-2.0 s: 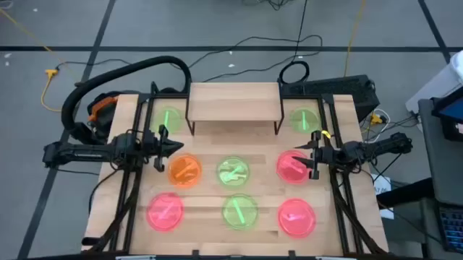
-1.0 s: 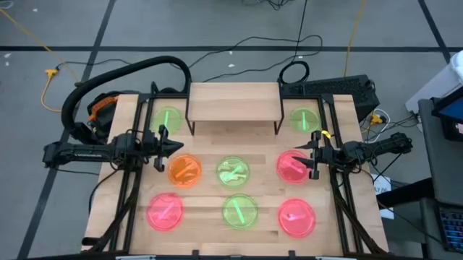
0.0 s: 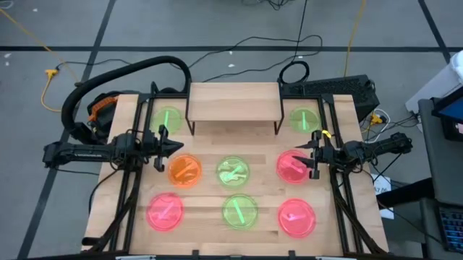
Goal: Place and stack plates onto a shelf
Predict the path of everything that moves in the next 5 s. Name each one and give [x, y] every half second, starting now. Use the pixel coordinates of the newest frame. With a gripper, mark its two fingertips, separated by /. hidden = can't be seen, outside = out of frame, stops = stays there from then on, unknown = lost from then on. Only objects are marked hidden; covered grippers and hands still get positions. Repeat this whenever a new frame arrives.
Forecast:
robot's right gripper: [293, 157]/[293, 149] [300, 147]/[300, 139] [278, 157]/[279, 150] [279, 163]/[278, 155] [291, 168]/[287, 160] [279, 138]/[283, 130] [297, 140]/[302, 135] [300, 135]/[308, 129] [301, 129]/[308, 124] [302, 130]/[307, 127] [302, 129]/[302, 129]

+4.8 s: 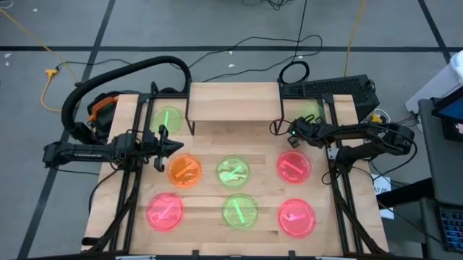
green plastic plate: [307, 114] [305, 109] [303, 104] [299, 96] [281, 83] [259, 90] [252, 97] [251, 100] stops
robot's right gripper: [303, 129]/[304, 129] [298, 128]/[298, 128] [298, 120]/[298, 120] [300, 99]/[300, 99] [276, 90]/[276, 90] [251, 101]/[251, 101] [247, 108]/[247, 108] [245, 111]/[245, 110] [242, 111]/[244, 106] [278, 113]/[280, 107] [311, 128]/[311, 122]

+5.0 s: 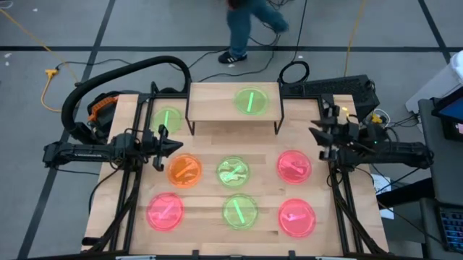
green plastic plate: [233, 172] [233, 172] [233, 172] [233, 172] [233, 172] [233, 172] [233, 172] [234, 170] [240, 146] [248, 116] [252, 97]
robot's left gripper: [183, 144]/[183, 145] [177, 137]/[177, 138] [188, 136]/[188, 137] [205, 164]/[205, 165] [218, 170]/[217, 176] [220, 175]/[216, 182] [222, 175]/[219, 181] [221, 178]/[221, 178] [225, 167]/[225, 167] [235, 123]/[235, 123] [243, 110]/[243, 110]
robot's right gripper: [311, 128]/[311, 122] [324, 130]/[324, 124] [330, 128]/[330, 122] [327, 129]/[328, 123] [326, 129]/[327, 123] [326, 130]/[326, 123] [326, 130]/[326, 124] [326, 130]/[326, 124] [326, 130]/[326, 124] [323, 131]/[323, 125] [322, 131]/[322, 125]

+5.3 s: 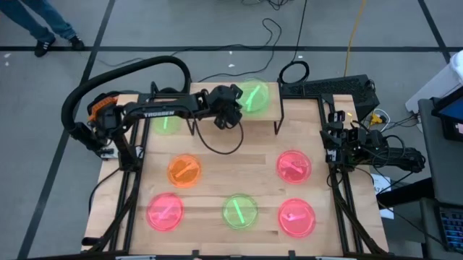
robot's left gripper: [241, 107]/[241, 107] [242, 108]/[242, 108] [242, 111]/[242, 111] [243, 108]/[243, 108] [242, 109]/[242, 110] [244, 106]/[242, 111] [241, 100]/[239, 106] [229, 98]/[228, 105] [209, 116]/[210, 120] [195, 126]/[195, 129] [190, 131]/[190, 134]

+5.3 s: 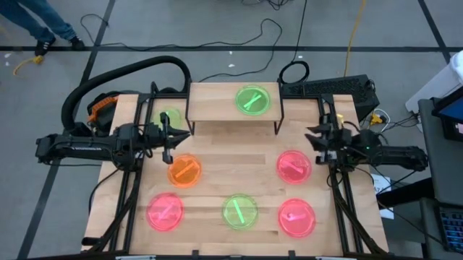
pink plastic plate: [294, 167] [294, 167] [294, 167] [294, 166] [294, 166] [294, 165] [284, 167] [272, 156] [262, 119] [259, 93] [253, 94]
robot's right gripper: [306, 133]/[306, 128] [282, 145]/[283, 140] [275, 172]/[275, 167] [280, 185]/[281, 180] [291, 182]/[292, 178] [293, 180]/[293, 179] [289, 181]/[289, 181] [275, 173]/[275, 173] [264, 130]/[264, 130] [253, 104]/[253, 104] [249, 105]/[249, 105]

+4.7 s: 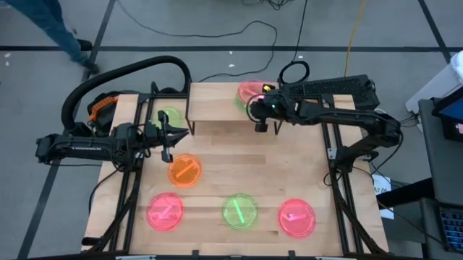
robot's right gripper: [251, 104]/[251, 104] [249, 106]/[250, 104] [251, 110]/[252, 107] [250, 113]/[251, 109] [281, 119]/[282, 115] [292, 116]/[294, 113] [276, 113]/[278, 110] [261, 90]/[263, 88] [259, 97]/[261, 95] [258, 101]/[260, 99] [279, 87]/[281, 83]

